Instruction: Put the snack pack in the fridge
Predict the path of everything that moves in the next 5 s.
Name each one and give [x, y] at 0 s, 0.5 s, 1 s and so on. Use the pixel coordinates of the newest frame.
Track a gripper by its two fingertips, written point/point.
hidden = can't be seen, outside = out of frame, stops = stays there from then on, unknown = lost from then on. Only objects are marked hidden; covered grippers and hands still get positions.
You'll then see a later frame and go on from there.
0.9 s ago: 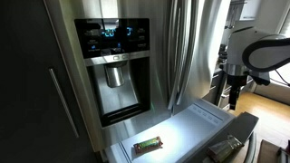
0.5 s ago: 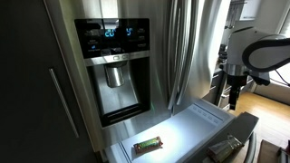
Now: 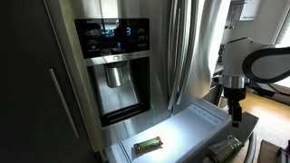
brown and yellow snack pack: [225, 149] [225, 149] [225, 149] [225, 149] [224, 148] [222, 146] [219, 138] [214, 123] [208, 118] [196, 127] [189, 133]
black robot gripper: [235, 127]/[230, 115] [241, 143]/[227, 129] [241, 144]/[227, 129] [233, 146]/[219, 130] [227, 147]/[215, 133] [226, 149]/[216, 139] [221, 142]/[214, 135] [215, 128]/[210, 123] [208, 120]/[205, 116] [207, 117]/[203, 108] [215, 112]/[210, 103]

